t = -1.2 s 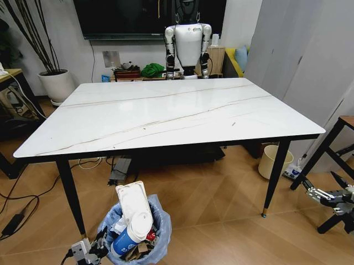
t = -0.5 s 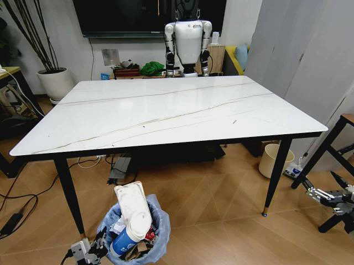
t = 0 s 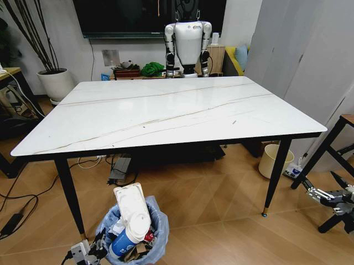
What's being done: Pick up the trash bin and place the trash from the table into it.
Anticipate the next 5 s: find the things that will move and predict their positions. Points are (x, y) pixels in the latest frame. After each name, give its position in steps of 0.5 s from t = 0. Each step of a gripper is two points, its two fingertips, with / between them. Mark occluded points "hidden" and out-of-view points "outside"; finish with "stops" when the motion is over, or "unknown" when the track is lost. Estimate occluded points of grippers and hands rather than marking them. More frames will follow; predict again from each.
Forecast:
trash bin with blue liner: (132, 232) (133, 228) (134, 228) (136, 231) (137, 235) (138, 237) (138, 240) (139, 242) stops
left gripper: (103, 229)/(105, 227) (105, 225)/(107, 224) (107, 225)/(109, 224) (110, 229)/(112, 228) (112, 234)/(115, 232) (114, 236)/(117, 235) (115, 239)/(117, 237) (116, 241)/(118, 240) stops

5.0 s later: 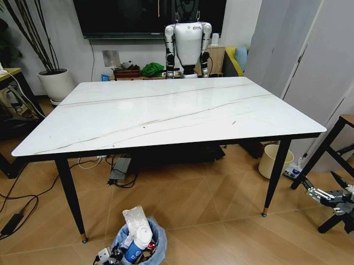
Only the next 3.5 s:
left gripper: (117, 243)/(119, 242) (117, 244)/(119, 243) (117, 245)/(119, 243) (109, 248)/(122, 241) (94, 235)/(113, 228) (81, 229)/(105, 221) (69, 227)/(96, 219) (58, 225)/(87, 218)

